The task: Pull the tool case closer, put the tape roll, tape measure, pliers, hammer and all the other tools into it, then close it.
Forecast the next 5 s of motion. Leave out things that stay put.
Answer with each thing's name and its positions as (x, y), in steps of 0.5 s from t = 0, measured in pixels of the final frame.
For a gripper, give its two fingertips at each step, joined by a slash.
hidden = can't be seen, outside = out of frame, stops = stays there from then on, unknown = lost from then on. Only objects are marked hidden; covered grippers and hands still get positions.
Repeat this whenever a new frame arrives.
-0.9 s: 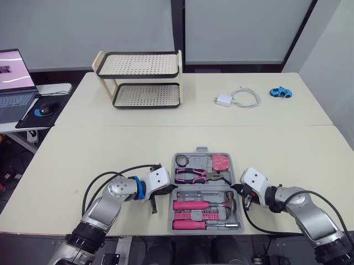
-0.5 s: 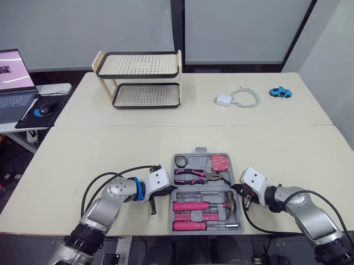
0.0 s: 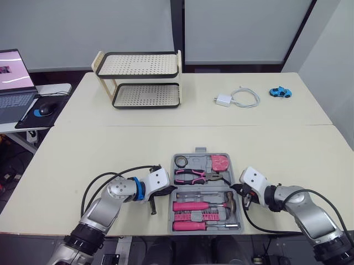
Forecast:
left gripper: (178, 188)/(176, 189) (180, 187)/(179, 188) (180, 187)/(179, 188) (181, 186)/(179, 187) (180, 187)/(179, 188) (175, 189)/(174, 191) (189, 206)/(188, 207) (198, 214)/(196, 216) (199, 215)/(198, 217) stops
right gripper: (230, 186)/(230, 187) (233, 189)/(233, 190) (233, 188)/(233, 190) (233, 188)/(233, 189) (234, 187)/(234, 189) (239, 186)/(239, 188) (245, 186)/(244, 188) (247, 187)/(247, 189) (248, 172)/(241, 176) (236, 160)/(229, 163) (222, 156)/(218, 158)

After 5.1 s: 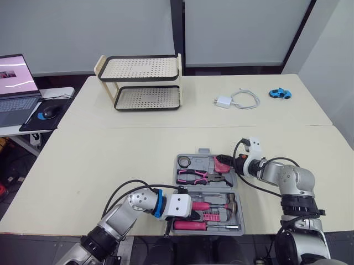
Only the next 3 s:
grey tool case: (206, 195) (204, 193) (201, 192) (202, 193) (204, 199) (207, 210) (207, 210)
black tape roll: (184, 161) (179, 160) (175, 158) (175, 162) (176, 169) hidden hidden
pink tape measure: (222, 164) (217, 161) (216, 158) (222, 162) (226, 169) hidden hidden
pink and black pliers: (201, 177) (196, 176) (194, 176) (194, 177) (195, 179) hidden hidden
left gripper: (201, 216)/(200, 218) (199, 216)/(198, 218) (197, 216)/(196, 218) (191, 216)/(190, 217) (163, 211)/(162, 213) (145, 206)/(144, 208) (147, 206)/(146, 209)
right gripper: (221, 155)/(216, 157) (218, 152)/(212, 153) (221, 155)/(206, 156) (225, 153)/(209, 166) (228, 164)/(221, 187) (255, 195)/(255, 229) (258, 188)/(257, 221)

